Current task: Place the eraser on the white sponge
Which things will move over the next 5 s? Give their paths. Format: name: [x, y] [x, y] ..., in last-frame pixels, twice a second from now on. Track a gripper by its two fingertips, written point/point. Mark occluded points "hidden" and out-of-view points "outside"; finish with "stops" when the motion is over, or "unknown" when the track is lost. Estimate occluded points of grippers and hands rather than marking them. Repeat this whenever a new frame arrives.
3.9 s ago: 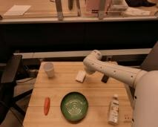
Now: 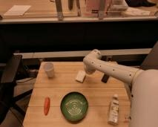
robot's right gripper: [89, 75]/[85, 73] [98, 73]/[85, 69] [107, 73]/[94, 67] [112, 74]/[101, 68] [114, 76]/[100, 69] [114, 77]/[100, 70] [113, 78]/[100, 71] [113, 78]/[100, 72] [113, 80]/[99, 73] [113, 80]/[100, 74] [113, 81]/[100, 75]

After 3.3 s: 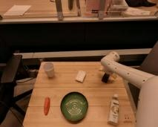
black eraser: [106, 77] [106, 77] [106, 77] [106, 77] [106, 77] [107, 77] [109, 78] [107, 78] [105, 78] [103, 78] [101, 78]
robot's right gripper: [113, 78]/[100, 72] [113, 79]/[99, 73] [113, 80]/[100, 74] [113, 81]/[100, 74] [114, 82]/[101, 75] [113, 82]/[103, 76] [108, 79]/[106, 78] [106, 79]/[105, 78] [103, 78]/[102, 78] [102, 78]/[101, 78] [100, 79]/[99, 78]

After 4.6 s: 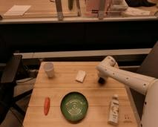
black eraser: [103, 78] [101, 79] [99, 78] [97, 78] [95, 77] [93, 76] [92, 76] [91, 75] [90, 75] [89, 75] [88, 75]
robot's right gripper: [101, 78]/[100, 78] [100, 79]/[98, 78] [98, 79]/[97, 78] [96, 78]/[95, 78] [93, 78]/[92, 77] [91, 77]/[90, 76] [90, 76]/[89, 75] [89, 75]/[88, 75] [88, 75]/[87, 75] [87, 75]/[86, 75] [86, 75]/[85, 75]

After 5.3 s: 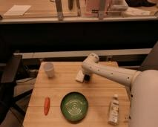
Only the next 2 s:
robot's right gripper: [86, 75]/[85, 75] [87, 75]/[83, 74] [86, 75]/[83, 74] [87, 75]/[82, 74] [87, 75]/[81, 74]

